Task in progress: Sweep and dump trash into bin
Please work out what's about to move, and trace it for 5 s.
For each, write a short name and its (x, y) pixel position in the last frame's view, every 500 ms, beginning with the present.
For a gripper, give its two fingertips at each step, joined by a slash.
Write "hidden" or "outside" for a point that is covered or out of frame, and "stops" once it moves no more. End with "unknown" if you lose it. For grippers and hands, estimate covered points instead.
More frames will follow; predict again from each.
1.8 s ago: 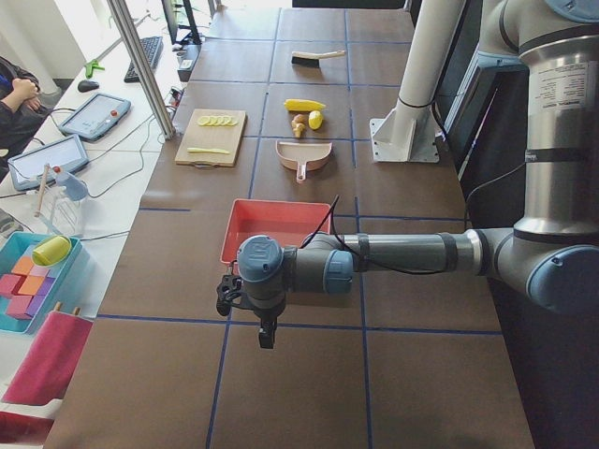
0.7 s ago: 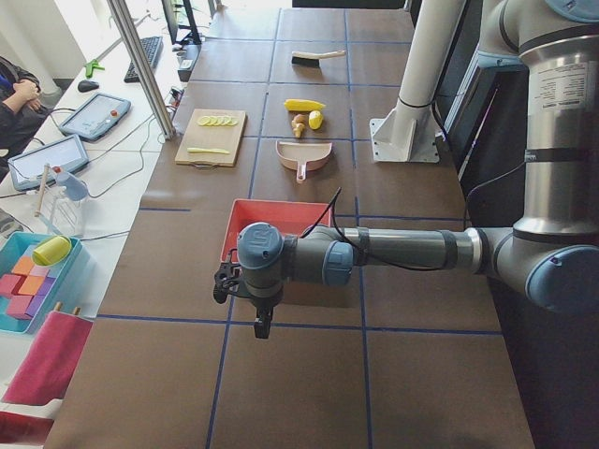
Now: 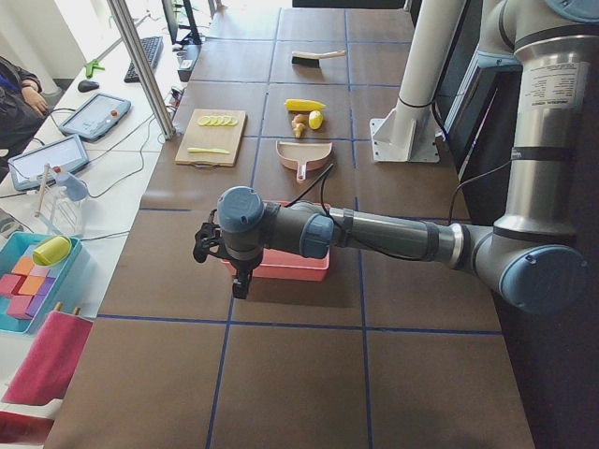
robot's left gripper: (245, 292)/(253, 260) (227, 249)/(242, 222) (217, 220)/(236, 199) (226, 202)/(246, 184) (238, 191)/(259, 174) (241, 186)/(262, 170) (242, 186)/(263, 171) (242, 186)/(263, 170) (241, 184)/(262, 169) (242, 182)/(263, 167) (254, 166)/(277, 155)
robot's right gripper: (295, 1)/outside outside (291, 6)/outside (297, 20)/(301, 14) (305, 36)/(308, 28) (317, 50)/(320, 43) (322, 56)/(326, 48) (325, 60)/(329, 52) stops

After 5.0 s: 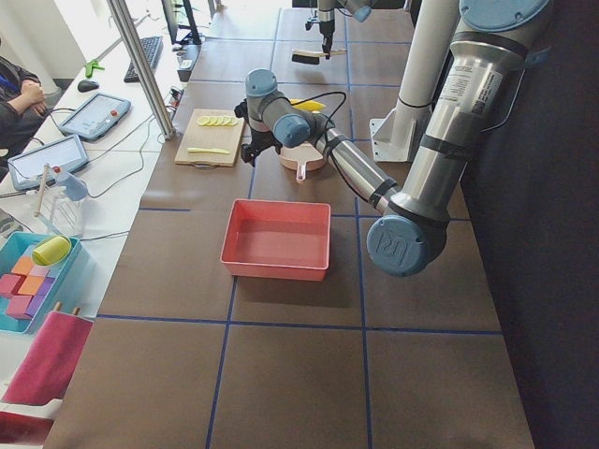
robot's left gripper: (255, 165)/(278, 154) (272, 161)/(298, 157) (283, 158)/(307, 160) (284, 162)/(307, 163) (284, 169)/(307, 170) (287, 174)/(310, 174) (290, 176)/(313, 176) (293, 179)/(315, 179) (297, 180)/(312, 179) stops

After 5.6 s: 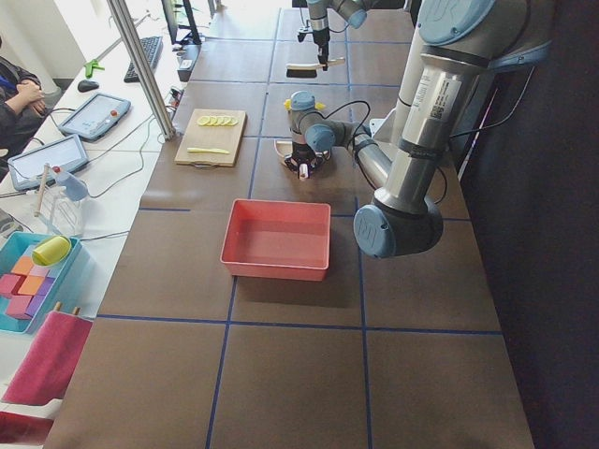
beige brush with black bristles: (311, 68) (313, 73) (313, 81) (312, 88) (312, 96) (314, 102) (316, 108) (319, 114) stops
yellow toy corn cob: (304, 105) (304, 105) (304, 105) (304, 106) (304, 107) hidden hidden hidden hidden hidden (312, 132)
robot's right gripper: (326, 70)/(327, 67) (330, 76)/(330, 72) (329, 81)/(329, 76) (326, 87)/(326, 83) (327, 98)/(326, 93) (329, 104)/(329, 100) (334, 110)/(333, 106) (336, 112)/(335, 108) stops

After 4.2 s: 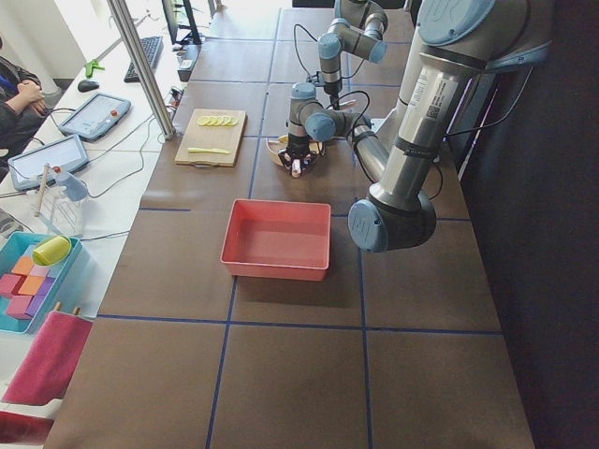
beige brush with black bristles: (319, 116) (319, 118) (319, 119) (321, 121) (324, 123) (322, 126) (318, 128) (313, 130) (310, 128) (309, 122) (304, 109)
beige dustpan: (296, 153) (302, 152) (307, 152) (311, 152) (315, 152) (317, 152) (317, 152) (317, 152) (318, 151) (319, 148) (321, 146)
yellow toy potato: (313, 147) (316, 147) (320, 147) (324, 148) (328, 148) (330, 149) (330, 149) (330, 149) (331, 147) (333, 143) hidden
robot's left gripper: (292, 174)/(300, 175) (295, 174)/(303, 175) (306, 169)/(314, 170) (312, 171)/(320, 172) (314, 171)/(322, 171) (314, 170)/(322, 170) (314, 170)/(322, 170) (314, 170)/(323, 171) (314, 171)/(323, 172) (315, 170)/(323, 171) (319, 169)/(327, 169)
robot's right gripper: (336, 114)/(335, 110) (337, 115)/(336, 111) (336, 114)/(335, 110) (336, 114)/(335, 110) (342, 119)/(341, 115) (342, 128)/(342, 124) (339, 137)/(339, 133) (334, 134)/(334, 130) (332, 129)/(331, 125) (330, 123)/(330, 120) (328, 109)/(328, 106)

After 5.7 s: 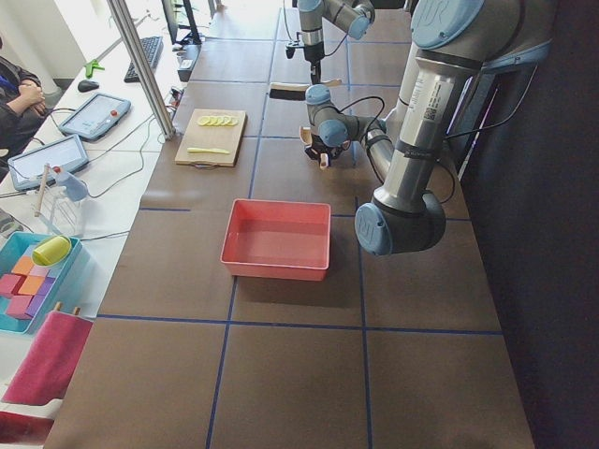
beige brush with black bristles: (299, 90) (296, 84) (294, 78) (291, 71) (292, 61) (293, 51) (293, 47) (296, 42) (302, 39) (306, 36) (311, 34)
beige dustpan: (324, 141) (318, 134) (312, 126) (306, 118) (291, 128) (276, 138) (267, 171) (260, 205) (259, 226) (263, 235) (268, 243)
yellow toy corn cob: hidden hidden hidden (305, 116) (288, 124) (270, 132) (259, 166) (252, 197) (251, 216) (256, 225) (261, 233)
robot's left gripper: (322, 166)/(330, 165) (319, 161)/(327, 161) (311, 152)/(319, 151) (309, 147)/(317, 145) (298, 154)/(308, 152) (289, 171)/(299, 169) (282, 206)/(293, 203) (271, 245)/(283, 242) (268, 275)/(281, 273) (268, 287)/(281, 286) (278, 267)/(290, 267)
robot's right gripper: (317, 92)/(318, 89) (314, 88)/(315, 85) (313, 80)/(314, 78) (310, 74)/(311, 71) (311, 60)/(312, 58) (312, 54)/(312, 51) (309, 50)/(310, 47) (315, 45)/(315, 42) (318, 38)/(318, 35) (323, 33)/(322, 30) (328, 32)/(327, 30)

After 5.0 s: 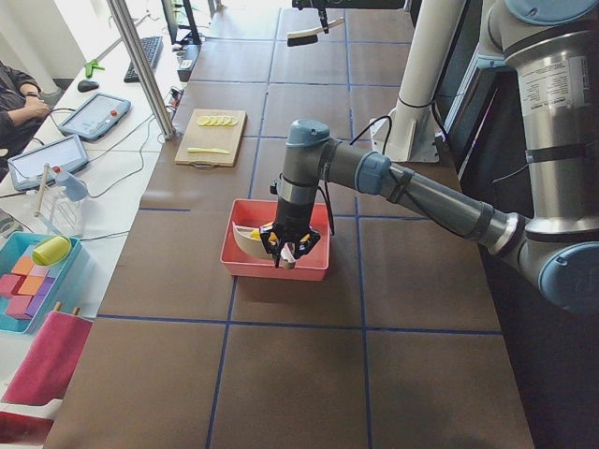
beige brush with black bristles: (311, 34) (311, 34) (310, 37) (307, 43) (304, 49) (307, 53) (309, 57) stops
beige dustpan: (268, 243) (268, 243) (269, 239) (270, 228) (272, 216) (278, 190) (285, 165) (283, 145) (287, 142) (293, 145) (300, 148)
yellow toy corn cob: (261, 234) (257, 238) (253, 241) (247, 242) (241, 242) stops
robot's left gripper: (278, 266)/(290, 266) (272, 258)/(285, 259) (267, 250)/(281, 252) (264, 245)/(277, 246) (270, 229)/(283, 231) (287, 207)/(299, 208) (289, 188)/(301, 187) (285, 172)/(296, 171) (289, 162)/(300, 161) (290, 162)/(299, 163) (292, 169)/(301, 169)
robot's right gripper: (328, 32)/(327, 30) (328, 33)/(328, 30) (328, 34)/(327, 31) (322, 42)/(322, 39) (319, 51)/(319, 49) (320, 56)/(321, 54) (323, 60)/(324, 57) (323, 61)/(323, 54) (313, 49)/(315, 42) (304, 36)/(306, 29) (300, 34)/(302, 27)

